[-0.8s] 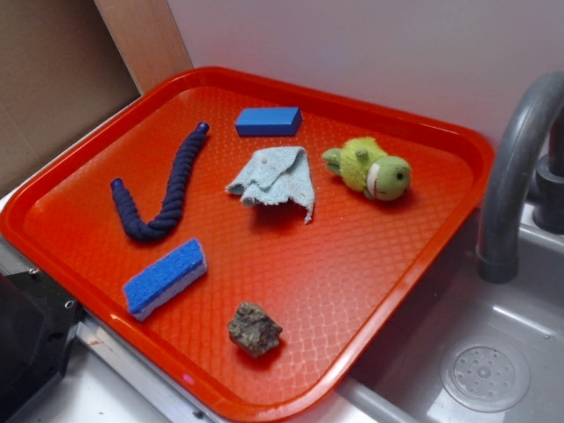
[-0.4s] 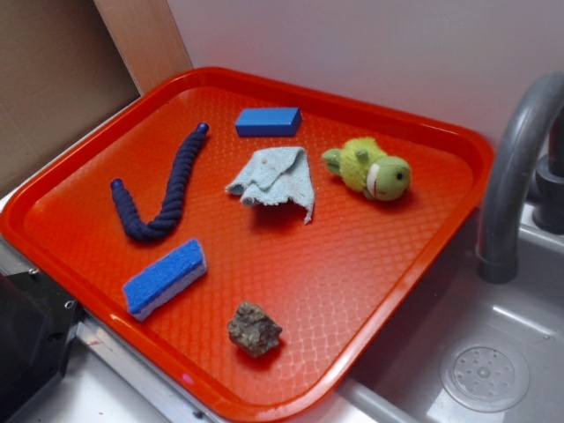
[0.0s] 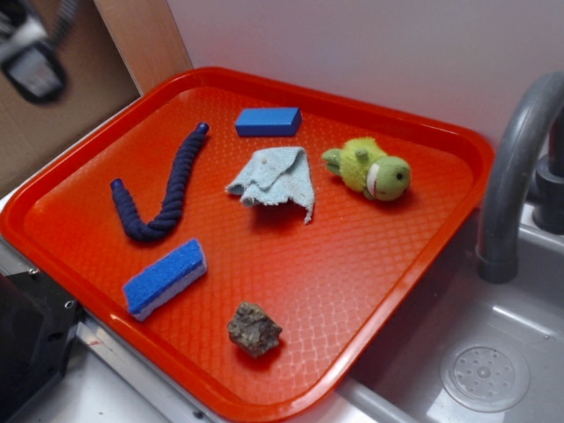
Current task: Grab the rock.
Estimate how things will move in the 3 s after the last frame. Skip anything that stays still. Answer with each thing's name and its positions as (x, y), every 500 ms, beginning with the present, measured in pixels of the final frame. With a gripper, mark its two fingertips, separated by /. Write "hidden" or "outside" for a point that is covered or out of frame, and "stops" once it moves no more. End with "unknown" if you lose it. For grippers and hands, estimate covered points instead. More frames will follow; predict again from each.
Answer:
robot's right gripper: (48, 44)/(63, 88) (214, 155)/(187, 235) (275, 257)/(230, 332) (293, 308)/(249, 382) (276, 321)/(245, 375) (246, 243)/(245, 298) (163, 110)/(194, 140)

